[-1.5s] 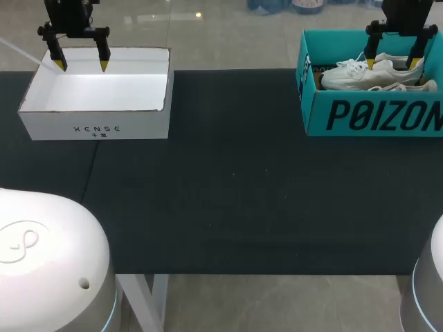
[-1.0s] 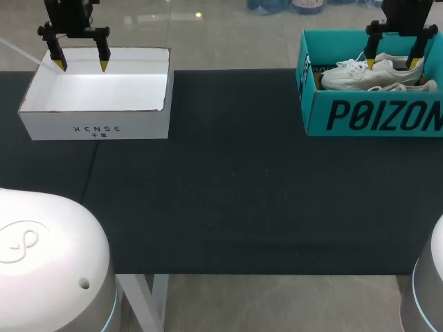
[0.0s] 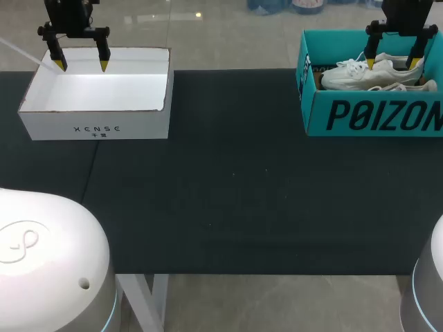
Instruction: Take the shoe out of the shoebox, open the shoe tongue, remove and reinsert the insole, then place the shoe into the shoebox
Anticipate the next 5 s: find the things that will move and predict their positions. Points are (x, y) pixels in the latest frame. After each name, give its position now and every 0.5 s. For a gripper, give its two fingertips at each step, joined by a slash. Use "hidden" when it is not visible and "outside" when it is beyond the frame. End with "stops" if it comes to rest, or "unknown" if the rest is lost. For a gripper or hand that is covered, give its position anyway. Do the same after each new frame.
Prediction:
white sneaker: (382, 103) (382, 103) (382, 103) (382, 103) (382, 103) (383, 103) (384, 98) (389, 74) (394, 50) (396, 58) (378, 104)
robot's right gripper: (370, 69)/(405, 69) (383, 61)/(417, 60) (415, 62)/outside (421, 79)/outside (417, 92)/outside (421, 93)/(441, 92) (431, 90)/(434, 90) (436, 71)/(439, 71) outside outside (437, 79)/(441, 79)

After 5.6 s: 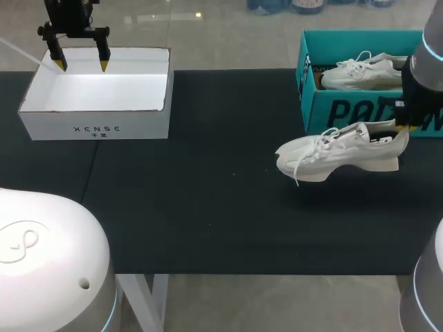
white sneaker: (343, 151) (315, 161) (294, 173) (287, 179) (287, 183) stops
robot's right gripper: (400, 130)/(404, 130) (370, 141)/(374, 141) (346, 153)/(350, 153) (339, 161)/(343, 162) (336, 166)/(345, 167) (330, 154)/(365, 157) (338, 148)/(376, 149) (338, 148)/(375, 149) (338, 148)/(375, 149) (333, 162)/(368, 155) (357, 170)/(381, 153)

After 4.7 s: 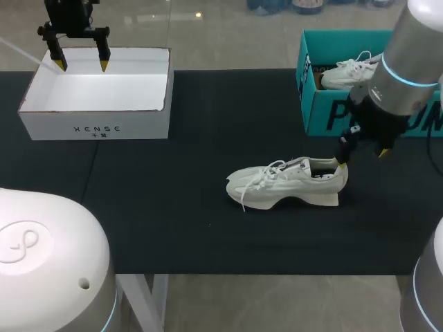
robot's right gripper: (342, 167)/(374, 156) (361, 173)/(378, 152) (370, 176)/(375, 153) (372, 177)/(373, 152) (396, 182)/(387, 152) (400, 182)/(392, 152) (391, 183)/(387, 154) (385, 185)/(382, 159) (380, 188)/(374, 163) (364, 201)/(360, 173) (350, 197)/(350, 169)

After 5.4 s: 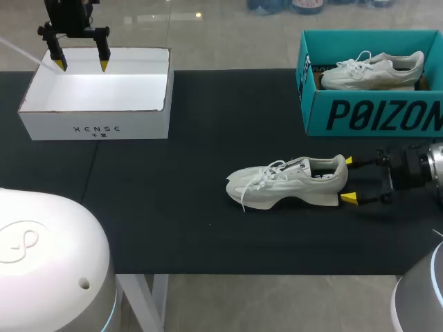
robot's left gripper: (68, 70)/(103, 70) (68, 70)/(103, 70) (68, 70)/(103, 70) (68, 70)/(103, 70) (73, 68)/(108, 68) (138, 80)/(173, 82) (190, 100)/(224, 106) (192, 99)/(226, 105) (225, 118)/(260, 125) (260, 138)/(295, 145) (277, 149)/(312, 158)
robot's right gripper: (342, 197)/(340, 170) (335, 198)/(331, 172) (332, 201)/(328, 175) stops

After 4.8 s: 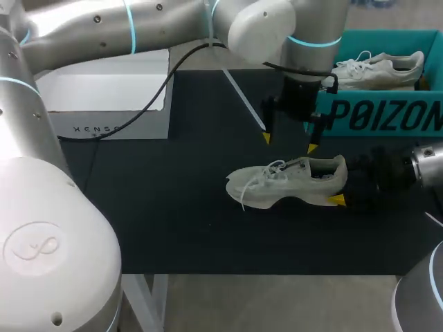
robot's left gripper: (272, 142)/(307, 150) (281, 156)/(315, 166) (279, 161)/(312, 172) (289, 165)/(301, 169) (290, 162)/(291, 162) (269, 163)/(274, 163) (265, 160)/(295, 165) (276, 164)/(293, 167) (272, 164)/(273, 164) (261, 169)/(262, 169) (260, 150)/(282, 155)

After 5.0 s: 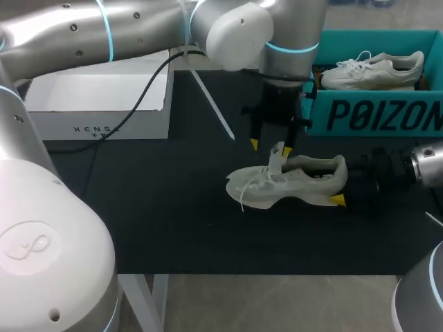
robot's left gripper: (260, 150)/(282, 155) (267, 121)/(296, 140) (281, 131)/(293, 155) (309, 155)/(311, 157) (307, 170)/(307, 170) (301, 184)/(301, 184) (301, 181)/(303, 187) (298, 182)/(300, 191) (296, 192)/(297, 194) (296, 188)/(297, 191) (301, 178)/(301, 179)

